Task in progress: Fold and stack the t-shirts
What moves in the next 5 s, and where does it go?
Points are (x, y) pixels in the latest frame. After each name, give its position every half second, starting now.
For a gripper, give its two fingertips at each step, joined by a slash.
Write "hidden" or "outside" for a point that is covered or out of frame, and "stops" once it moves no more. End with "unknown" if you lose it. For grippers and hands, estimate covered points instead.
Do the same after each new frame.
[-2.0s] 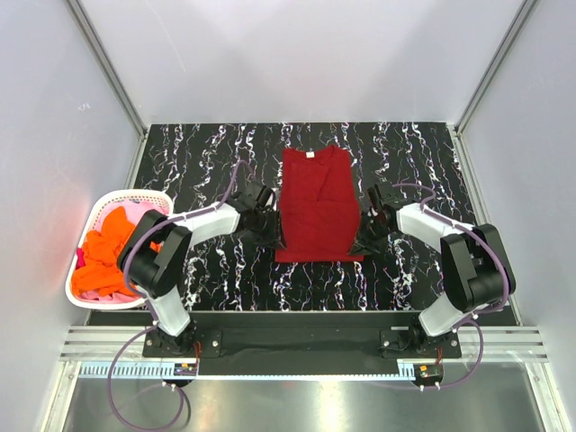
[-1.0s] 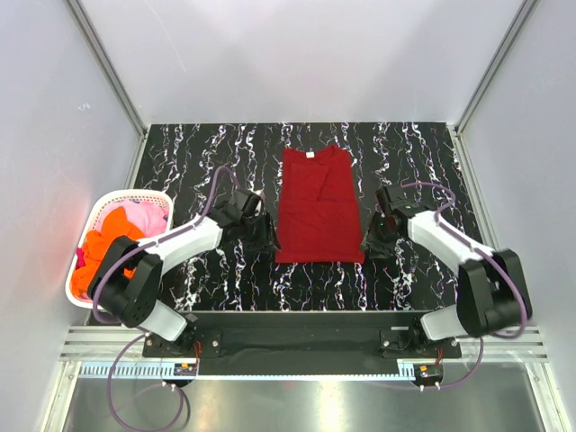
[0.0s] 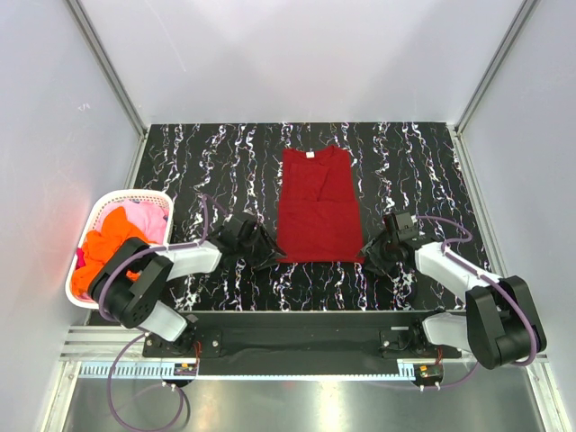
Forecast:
dark red t-shirt: (319, 207) (319, 207) (320, 213) (323, 225) (321, 214) (321, 202) (315, 192) stops
left gripper: (285, 256)/(275, 264) (283, 259)/(279, 262) (284, 262)/(281, 264) (290, 267)/(287, 270) (283, 218)/(280, 220) (283, 173)/(280, 175) (289, 156)/(286, 158) (287, 166)/(283, 169) (291, 192)/(285, 195) (290, 195)/(284, 198) (288, 197)/(282, 200)
right gripper: (359, 253)/(368, 266) (361, 257)/(365, 263) (369, 257)/(372, 261) (379, 258)/(381, 262) (371, 217)/(374, 221) (367, 175)/(370, 179) (355, 162)/(358, 165) (352, 174)/(357, 178) (345, 177)/(351, 180) (346, 176)/(351, 179) (332, 188)/(338, 192)

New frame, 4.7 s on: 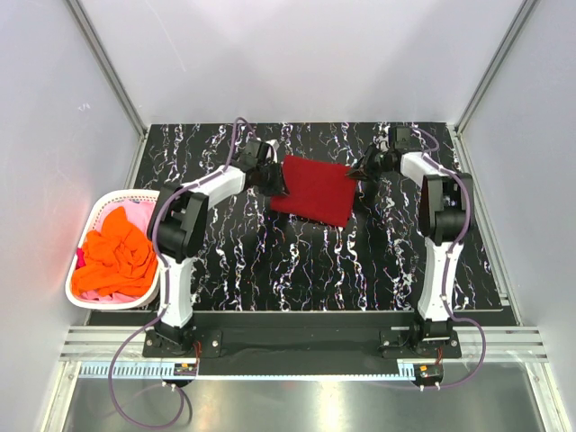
dark red t-shirt: (314, 190) (315, 191) (319, 193) (324, 196) (326, 197) stops
left gripper: (289, 193)/(284, 196) (288, 200)/(282, 202) (281, 204)/(275, 206) (273, 207)/(267, 209) (282, 212)/(276, 214) (292, 217)/(286, 220) (288, 214)/(282, 218) (260, 201)/(257, 204) (254, 215)/(251, 218) stops
right gripper: (346, 175)/(351, 178) (323, 198)/(329, 201) (321, 211)/(328, 214) (338, 216)/(344, 220) (348, 215)/(355, 219) (358, 214)/(365, 218) (350, 206)/(357, 211) (303, 203)/(312, 205) (290, 218)/(297, 220) (287, 220)/(294, 222) (285, 221)/(292, 223)

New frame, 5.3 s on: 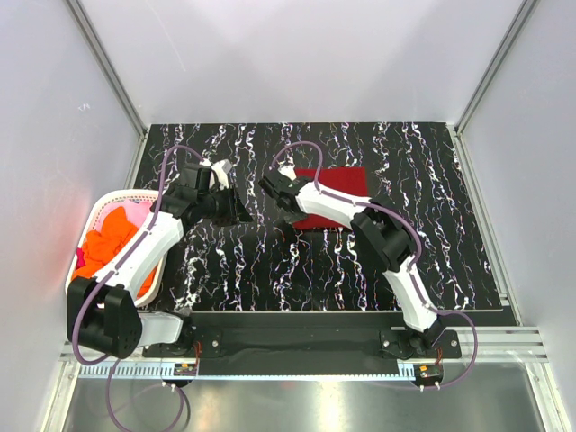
dark red t-shirt: (329, 198) (366, 179) (399, 160) (416, 154) (419, 153) (415, 158) (415, 158) (413, 158) (416, 156) stops
right gripper: (285, 221)/(292, 223) (324, 199)/(330, 201) (359, 175)/(365, 177) (377, 168)/(383, 170) (382, 169)/(388, 171) (379, 176)/(385, 178) (377, 175)/(384, 176) (378, 179)/(384, 181) (379, 173)/(385, 175) stops

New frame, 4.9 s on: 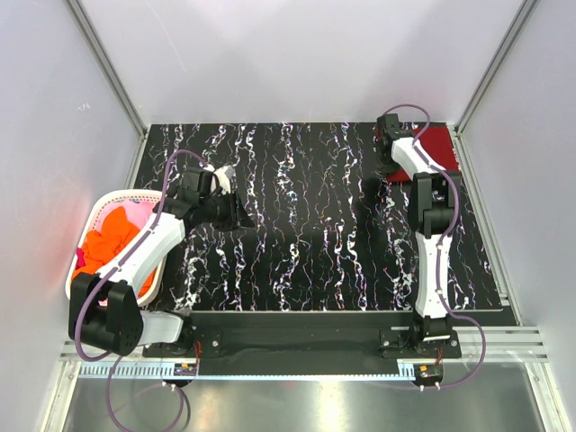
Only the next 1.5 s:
left gripper: (256, 225)/(253, 228) (256, 221)/(253, 224) (259, 203)/(256, 206) (258, 203)/(256, 206)
right gripper: (381, 173)/(387, 175) (375, 173)/(384, 175) (362, 177)/(378, 184) (363, 198)/(382, 211)

